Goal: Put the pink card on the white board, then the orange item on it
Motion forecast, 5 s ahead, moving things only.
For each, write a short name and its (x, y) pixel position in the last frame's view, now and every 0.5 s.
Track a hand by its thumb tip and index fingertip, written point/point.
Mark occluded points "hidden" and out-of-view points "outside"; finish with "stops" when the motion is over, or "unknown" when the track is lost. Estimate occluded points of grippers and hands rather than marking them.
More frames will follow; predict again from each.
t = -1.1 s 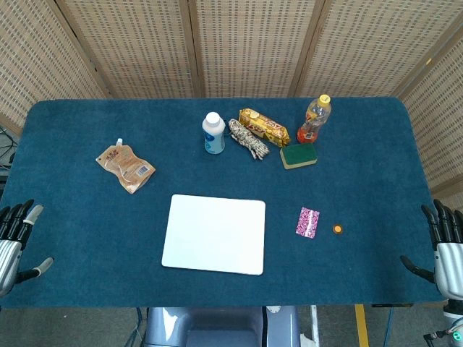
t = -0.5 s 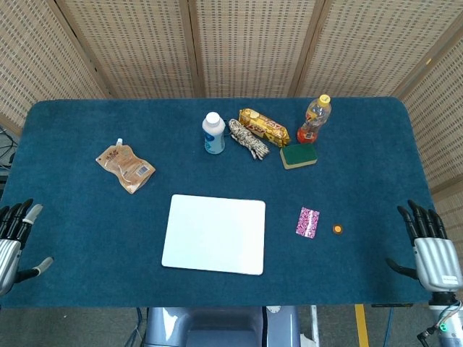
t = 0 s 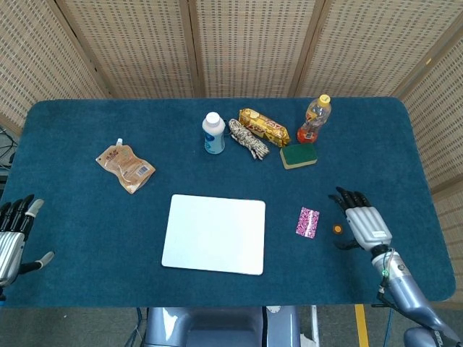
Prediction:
pink patterned card: (307, 223) (307, 223) (307, 223) (307, 223) (307, 223) (307, 222) (292, 212) (253, 215) (241, 227) stops
right robot hand: (336, 244)/(330, 196) (313, 236)/(309, 197) (304, 237)/(302, 200) (306, 239)/(305, 203) (306, 239)/(305, 205) (307, 239)/(305, 205) (297, 229)/(293, 195) (257, 231)/(252, 200) (248, 241)/(240, 203) (273, 235)/(264, 192) (316, 234)/(311, 206)

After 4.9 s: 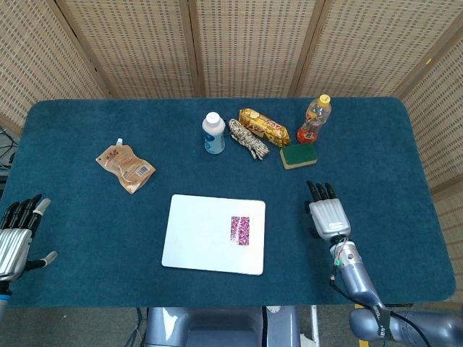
small round orange item: hidden hidden (337, 229) (337, 229) (337, 229) (337, 229) (334, 231) (307, 220) (271, 220) (247, 227) (243, 230)
right robot hand: (313, 232)/(307, 203) (329, 240)/(326, 216) (335, 238)/(332, 216) (340, 236)/(338, 218) (340, 236)/(337, 220) (339, 236)/(337, 223) (337, 238)/(335, 225) (312, 227)/(309, 213) (275, 228)/(272, 213) (251, 235)/(248, 219) (246, 238)/(243, 222)

